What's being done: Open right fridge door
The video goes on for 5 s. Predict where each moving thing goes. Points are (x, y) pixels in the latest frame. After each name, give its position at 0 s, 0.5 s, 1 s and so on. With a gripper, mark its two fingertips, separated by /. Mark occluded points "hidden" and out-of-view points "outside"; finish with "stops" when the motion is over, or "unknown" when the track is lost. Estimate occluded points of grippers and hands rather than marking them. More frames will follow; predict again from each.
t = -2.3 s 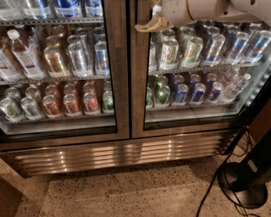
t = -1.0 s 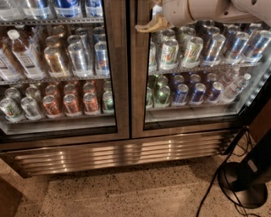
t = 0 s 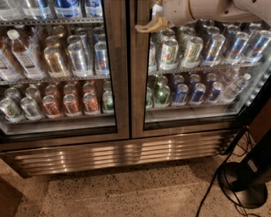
robot gripper: (135, 27)/(150, 0) (135, 27)/(150, 0) (135, 27)/(151, 0) (135, 27)/(151, 0) (137, 31)/(152, 0) (140, 39)/(153, 0) (143, 48)/(154, 0) (144, 54)/(154, 0) (140, 44)/(154, 0) (136, 33)/(154, 0) (137, 29)/(155, 0)

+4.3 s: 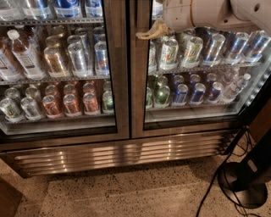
robot gripper: (136, 34)/(154, 0) (137, 30)/(155, 0) (137, 26)/(155, 0) stops

